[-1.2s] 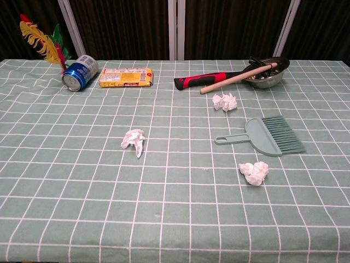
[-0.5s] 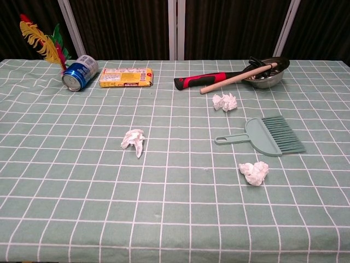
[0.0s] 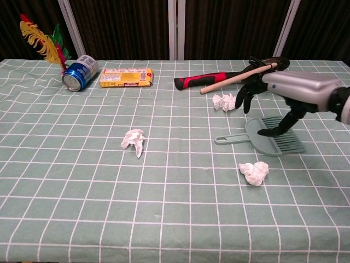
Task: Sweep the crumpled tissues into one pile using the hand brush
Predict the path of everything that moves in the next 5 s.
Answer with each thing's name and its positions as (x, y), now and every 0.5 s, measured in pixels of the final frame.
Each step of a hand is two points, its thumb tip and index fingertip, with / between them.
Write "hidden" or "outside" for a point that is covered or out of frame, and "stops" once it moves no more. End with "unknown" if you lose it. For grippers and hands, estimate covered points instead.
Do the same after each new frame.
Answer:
green hand brush: (265, 137) (265, 137) (265, 137) (264, 137) (265, 127) (265, 95) (226, 92) (182, 103) (151, 104) (207, 103) (259, 137)
crumpled white tissue with pointed tail: (133, 142) (133, 142) (133, 142) (133, 142) (133, 142) (133, 142) (133, 142) (129, 144) (119, 148) stops
ruffled crumpled white tissue: (225, 102) (225, 102) (225, 102) (225, 102) (225, 102) (225, 102) (221, 105) (187, 118) (142, 132) stops
five-fingered robot hand: (258, 132)/(237, 108) (240, 139)/(225, 121) (238, 144)/(227, 132) (236, 145)/(227, 134) (236, 135)/(227, 126) (236, 93)/(228, 82) (202, 79)/(195, 70) (159, 84)/(153, 76) (130, 81)/(124, 71) (187, 83)/(180, 71) (239, 119)/(231, 105)

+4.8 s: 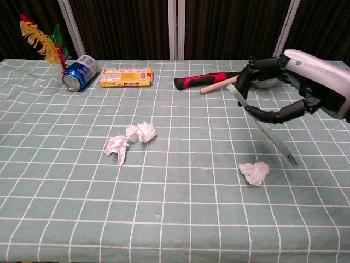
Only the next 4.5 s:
green hand brush: (264, 128) (252, 151) (195, 139) (148, 118) (192, 141) (190, 184) (147, 166) (180, 153) (268, 136) (280, 137)
rounded crumpled white tissue: (254, 173) (253, 173) (209, 166) (170, 162) (168, 162) (168, 162) (145, 147) (137, 145) stops
five-fingered robot hand: (246, 107)/(237, 95) (230, 136)/(221, 121) (166, 127)/(160, 112) (116, 107)/(109, 91) (163, 131)/(152, 116) (161, 180)/(148, 164) (114, 161)/(103, 147) (153, 149)/(141, 135) (244, 128)/(229, 114) (306, 101)/(288, 72)

